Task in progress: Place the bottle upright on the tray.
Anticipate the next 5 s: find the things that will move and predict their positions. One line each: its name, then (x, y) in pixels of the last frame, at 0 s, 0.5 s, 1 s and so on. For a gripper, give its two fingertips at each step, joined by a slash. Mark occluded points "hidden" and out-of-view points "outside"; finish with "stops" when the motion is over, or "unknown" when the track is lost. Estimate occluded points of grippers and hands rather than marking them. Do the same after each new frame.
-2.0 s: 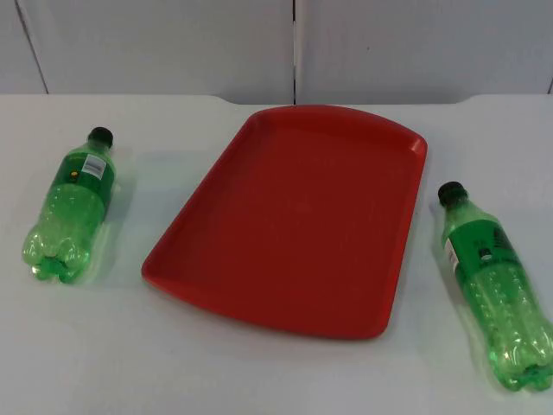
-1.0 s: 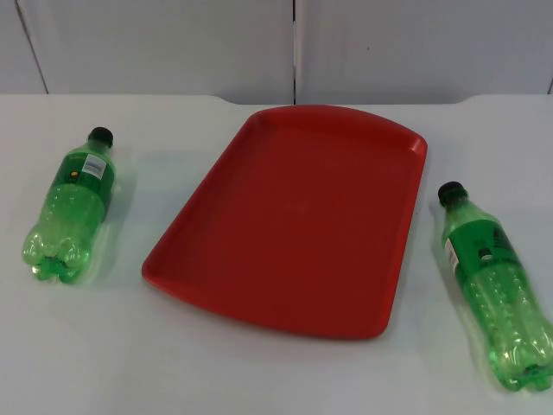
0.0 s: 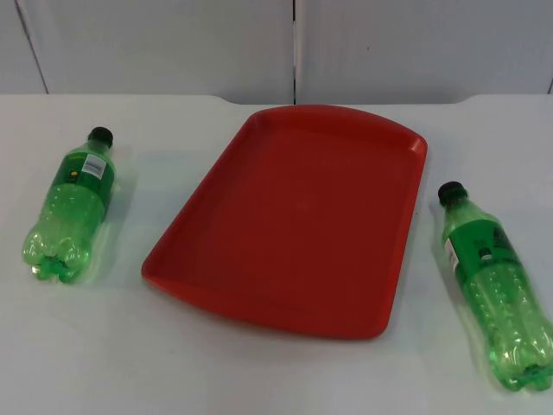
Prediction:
green plastic bottle: (73, 207) (73, 207) (73, 207) (73, 207) (73, 207) (73, 207) (73, 207) (73, 207) (72, 207) (70, 194) (60, 125)
robot's left gripper: outside outside outside outside/(38, 51) outside/(62, 82) (35, 130)/(103, 130) (40, 165)/(108, 165) (54, 197)/(120, 195) (60, 198)/(124, 196) (73, 201)/(108, 200) (74, 196)/(109, 194)

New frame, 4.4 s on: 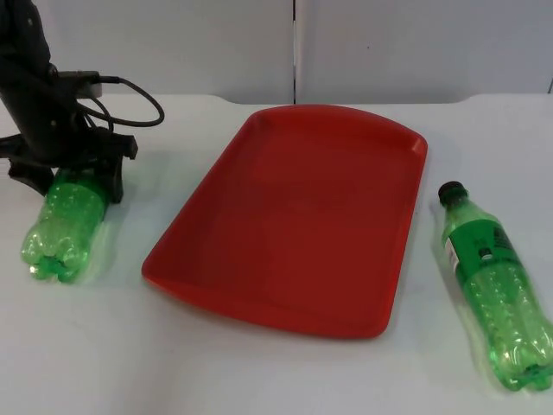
green plastic bottle: (72, 207) (62, 139) (52, 70) (44, 16) hidden hidden hidden (217, 23) (232, 35) (248, 57) (264, 79)
robot's left gripper: (65, 199)/(117, 197) (74, 201)/(109, 199) (92, 95)/(126, 88) outside outside outside outside outside outside (260, 4)/(290, 18) (274, 45)/(301, 59)

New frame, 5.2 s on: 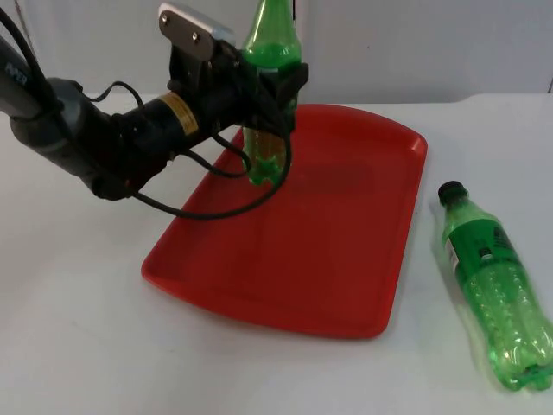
green plastic bottle: (270, 88) (270, 96) (270, 104) stops
robot's left gripper: (277, 64)/(303, 78) (286, 72)/(311, 88) (280, 69)/(322, 94) (285, 82)/(323, 110) (254, 105)/(281, 135) (220, 130)/(236, 160) (172, 64)/(185, 90) outside outside outside outside

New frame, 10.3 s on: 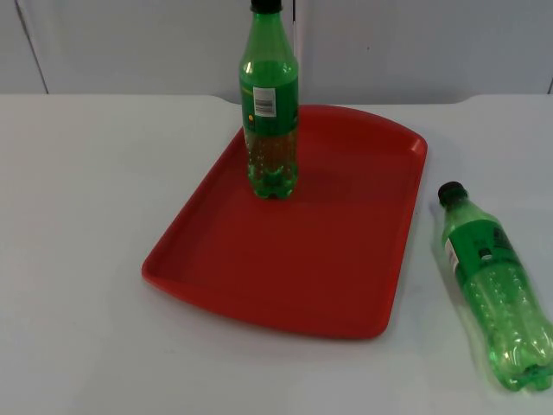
robot's right gripper: outside outside outside outside outside outside outside outside outside (489, 149)/outside (473, 212)/outside

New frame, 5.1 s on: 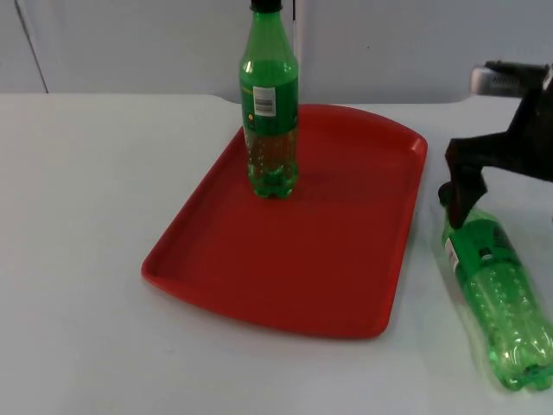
green plastic bottle: (498, 290) (498, 290) (498, 290) (498, 290) (497, 289) (494, 285) (497, 233) (482, 90) (447, 17) (406, 5) (375, 22)
robot's right gripper: (469, 217)/(550, 222) (446, 256)/(521, 256) (444, 258)/(515, 258) (442, 262)/(509, 265) (438, 264)/(506, 272) (455, 269)/(498, 275) (452, 221)/(493, 223) (447, 29)/(487, 29) outside outside outside

